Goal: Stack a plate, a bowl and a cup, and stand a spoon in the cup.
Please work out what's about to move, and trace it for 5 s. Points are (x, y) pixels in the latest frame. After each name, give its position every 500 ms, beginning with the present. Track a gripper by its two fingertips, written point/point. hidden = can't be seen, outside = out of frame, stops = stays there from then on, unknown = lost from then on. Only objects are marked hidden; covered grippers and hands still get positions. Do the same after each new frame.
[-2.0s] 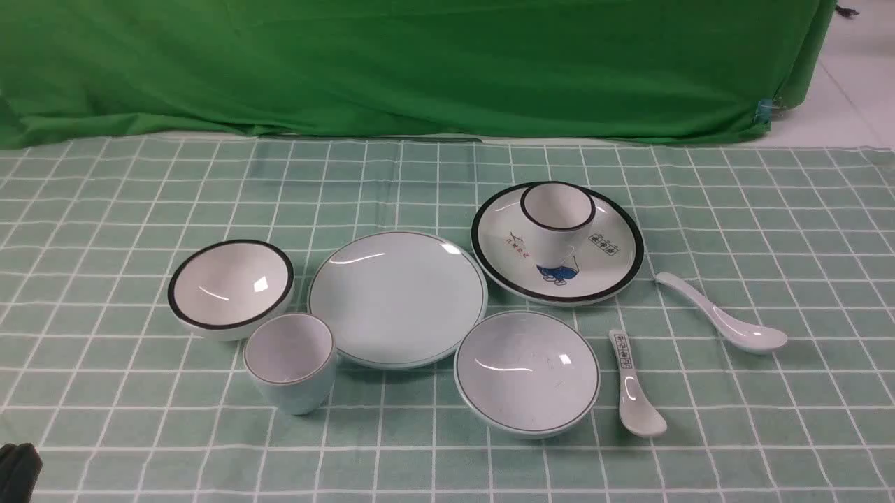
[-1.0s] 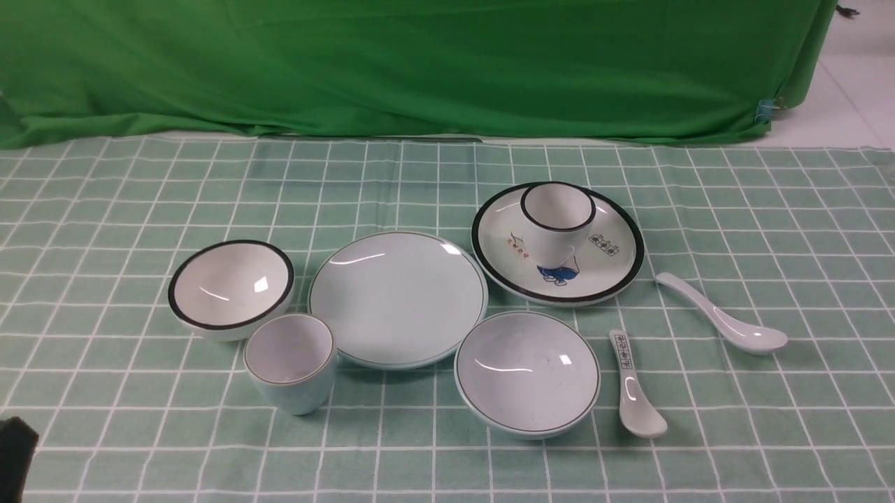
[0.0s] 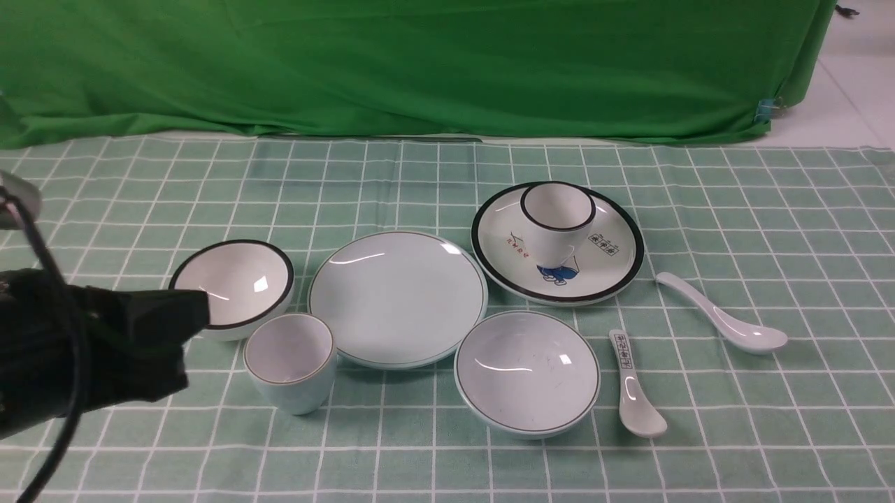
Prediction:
pale blue bowl: (527, 374) (527, 374) (527, 374) (527, 374) (527, 374) (493, 328) (458, 282) (409, 262) (406, 271) (403, 281) (401, 285)
robot's left gripper: (199, 307)/(202, 308) (244, 323)/(246, 323) (247, 327)/(249, 328) (242, 371)/(244, 373) (204, 422)/(206, 424) (199, 427)/(201, 429) (192, 427)/(194, 429) (191, 419)/(193, 422) (189, 413)/(191, 416) (209, 401)/(211, 403) (296, 365)/(297, 366)
robot's right gripper: outside outside outside (715, 404)/(737, 385) (493, 430)/(523, 380) (477, 444)/(495, 406) (469, 386)/(473, 377) (364, 314)/(369, 306) (367, 323)/(382, 296) (410, 271)/(434, 232) (647, 212)/(649, 209)

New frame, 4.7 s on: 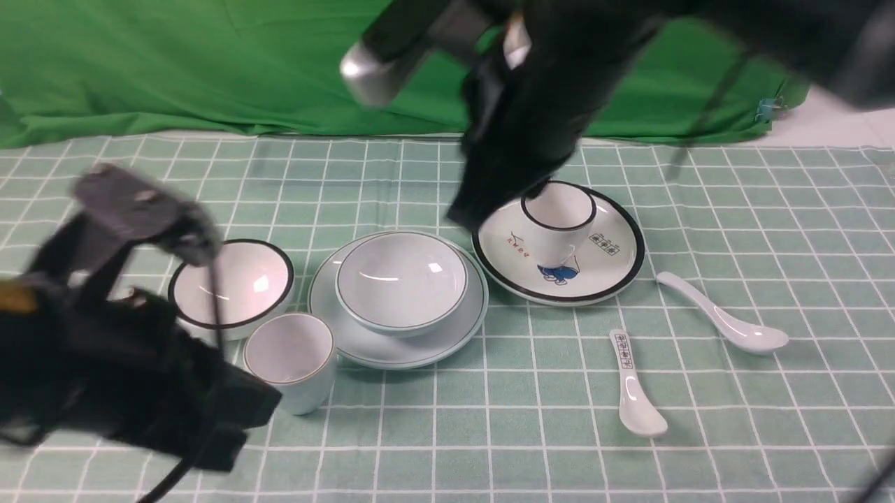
pale blue cup: (291, 363) (297, 366) (302, 368) (290, 361) (277, 346) (268, 346) (225, 357) (224, 352) (229, 351) (218, 362) (376, 247)
robot's left gripper: (259, 400)/(261, 402) (303, 344)/(308, 348) (311, 360)/(338, 379) (309, 363)/(319, 372) (276, 331)/(299, 356) (269, 298)/(299, 330) (262, 296)/(298, 336) (260, 322)/(294, 355) (235, 367)/(266, 403) (252, 390)/(255, 394) (399, 258)/(401, 260)
robot's right gripper: (485, 197)/(491, 189) (705, 282)/(706, 279) (746, 389)/(747, 387) (742, 387)/(743, 384) (741, 388)/(742, 386) (739, 387)/(741, 384) (739, 387)/(740, 385) (739, 387)/(740, 385) (738, 387)/(739, 384) (742, 406)/(744, 403) (747, 413)/(749, 410)

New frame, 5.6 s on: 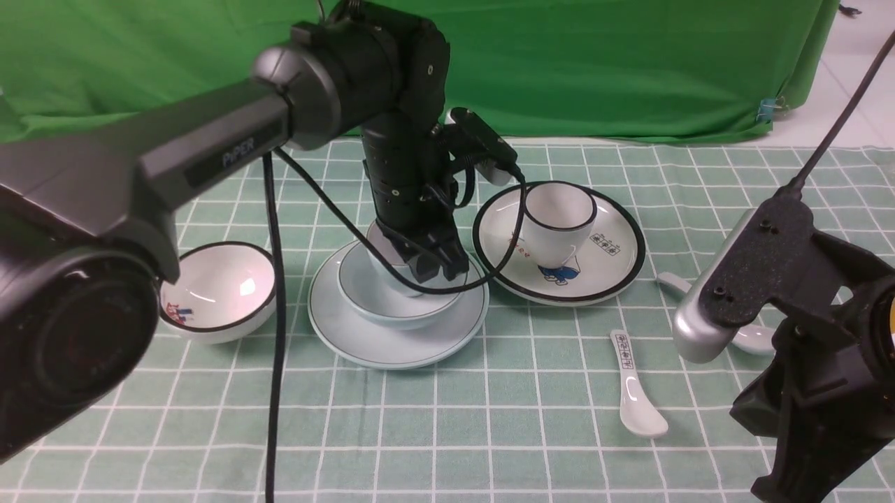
plain white spoon: (726, 317) (726, 317) (726, 317) (726, 317) (726, 317) (715, 314) (681, 305) (648, 295) (548, 261) (484, 233) (420, 206)
robot's left gripper: (423, 269)/(425, 271) (421, 260)/(427, 268) (428, 256)/(429, 257) (424, 235)/(425, 237) (353, 213)/(355, 214) (243, 315)/(246, 317) (242, 304)/(245, 306) (242, 331)/(245, 335) (241, 336)/(245, 340) (241, 350)/(245, 354) (241, 353)/(245, 357)
robot's right gripper: (747, 414)/(749, 410) (739, 418)/(750, 398) (736, 417)/(749, 395) (730, 421)/(743, 399) (732, 288)/(754, 274) (680, 302)/(707, 286) (674, 310)/(690, 298) (695, 286)/(708, 280) (483, 186)/(503, 177) (382, 123)/(400, 114) (380, 148)/(396, 140)

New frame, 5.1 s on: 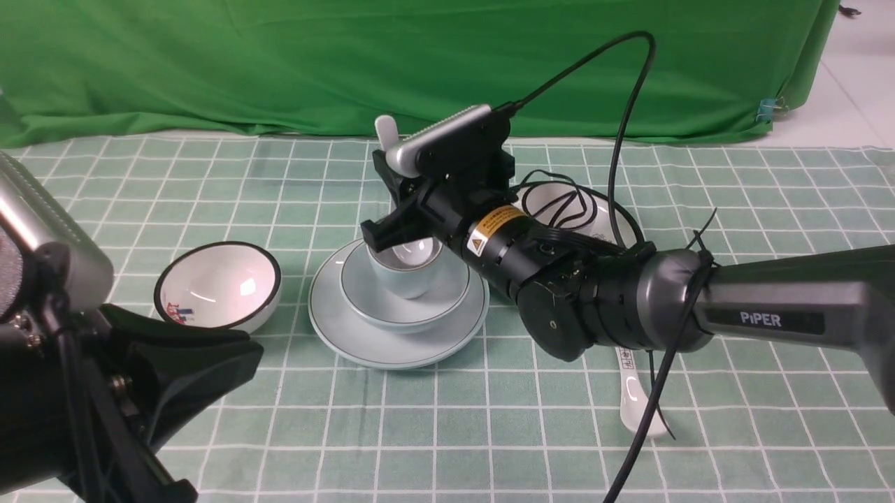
plain white spoon: (403, 198) (399, 208) (396, 217) stops
robot's left gripper: (241, 353)/(245, 357) (241, 353)/(245, 357) (234, 316)/(238, 320) (92, 341)/(97, 345) (154, 425)/(158, 428) (160, 436)/(164, 439) (160, 436)/(164, 439) (160, 436)/(164, 439) (154, 429)/(158, 433) (22, 436)/(25, 436) (28, 458)/(31, 458)
robot's right gripper: (382, 160)/(397, 152) (375, 188)/(405, 172) (377, 149)/(421, 123) (636, 318)/(640, 315) (705, 355)/(713, 348) outside outside outside outside stops

